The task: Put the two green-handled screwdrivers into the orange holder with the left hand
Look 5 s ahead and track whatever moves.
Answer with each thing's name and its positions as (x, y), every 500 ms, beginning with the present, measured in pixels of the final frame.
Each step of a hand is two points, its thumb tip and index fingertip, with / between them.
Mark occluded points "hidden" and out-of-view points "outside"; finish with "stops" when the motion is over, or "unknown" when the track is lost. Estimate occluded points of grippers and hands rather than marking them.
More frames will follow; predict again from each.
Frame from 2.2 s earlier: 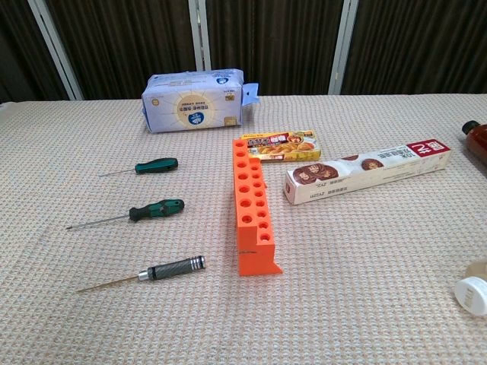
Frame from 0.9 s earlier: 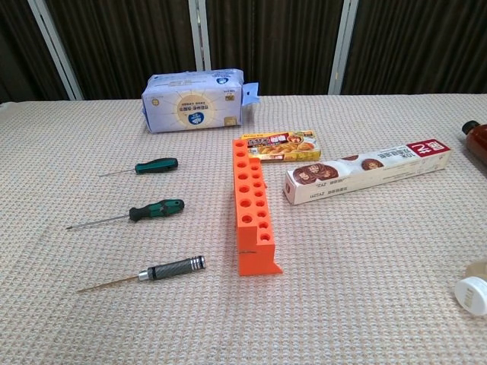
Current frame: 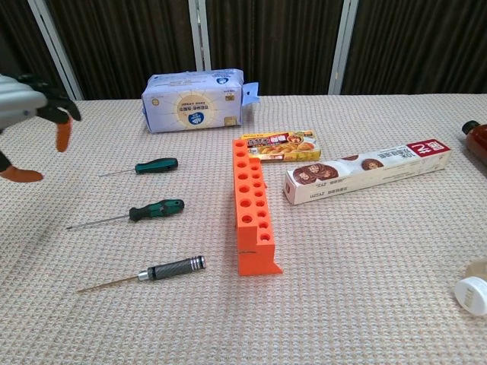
long green-and-black screwdriver: (139, 213) (139, 213) (139, 213) (139, 212) (137, 212) (140, 206) (160, 172) (189, 108) (217, 52) (228, 58) (233, 66)
left robot hand: (42, 177)/(61, 150) (121, 196)/(135, 178) (156, 209)/(165, 191) (165, 213)/(172, 194) (166, 216)/(172, 196) (167, 209)/(172, 189) (178, 166)/(181, 144) (193, 87)/(189, 59) (212, 14)/(204, 0) (225, 25)/(214, 7) (232, 34)/(221, 14)

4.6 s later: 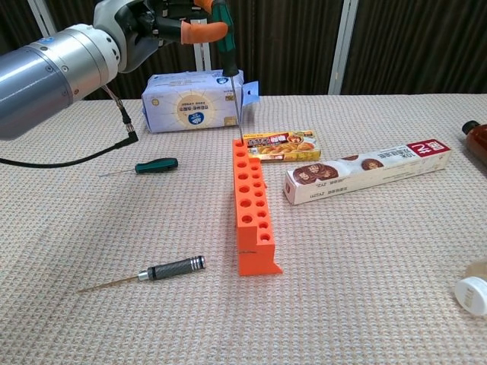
long green-and-black screwdriver: (229, 60) (234, 67) (235, 85) (236, 106) (239, 129) (235, 138) (238, 138) (237, 134) stops
left robot hand: (226, 29)/(215, 8) (234, 36)/(223, 16) (235, 56)/(225, 35) (237, 77)/(228, 57) (240, 103)/(233, 83) (237, 112)/(231, 93) (237, 106)/(235, 57) (175, 97)/(185, 71) (128, 116)/(143, 102) (129, 157)/(138, 140) (154, 169)/(161, 153)

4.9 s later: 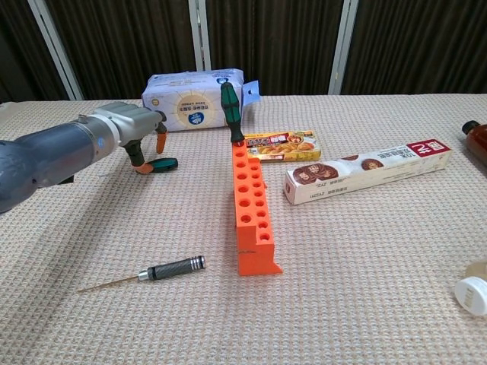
short green-handled screwdriver: (147, 167) (147, 167) (145, 167) (153, 154) (162, 139) (170, 111) (213, 112) (239, 121) (249, 128) (247, 143) (244, 164)
left robot hand: (152, 169)/(159, 153) (166, 173)/(172, 157) (169, 171)/(173, 158) (171, 145)/(175, 133) (171, 114)/(176, 102) (163, 66)/(175, 54) (208, 67)/(217, 54) (239, 76)/(246, 63) (252, 85)/(259, 71) (251, 103)/(258, 89) (248, 129)/(255, 114)

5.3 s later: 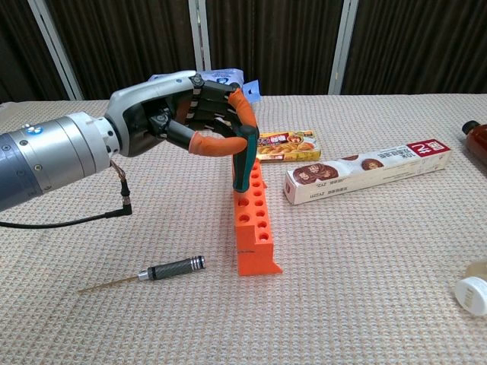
short green-handled screwdriver: (242, 175) (241, 182) (242, 188) stops
left robot hand: (246, 144)/(253, 129) (243, 152)/(251, 136) (242, 152)/(257, 124) (230, 129)/(259, 78) (196, 77)/(228, 29) (179, 49)/(205, 29) (211, 56)/(234, 46) (238, 62)/(258, 61) (250, 63)/(272, 62) (239, 68)/(257, 68) (243, 62)/(264, 62)

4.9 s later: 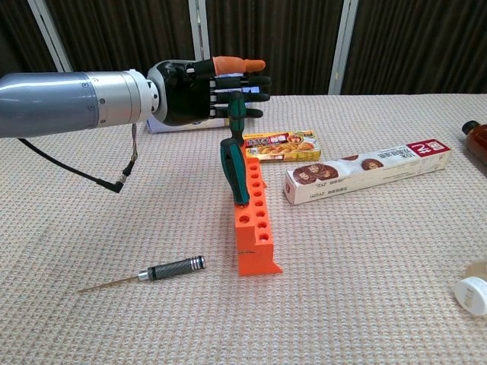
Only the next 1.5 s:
left robot hand: (245, 65)/(265, 65) (237, 49)/(263, 47) (194, 43)/(214, 19) outside

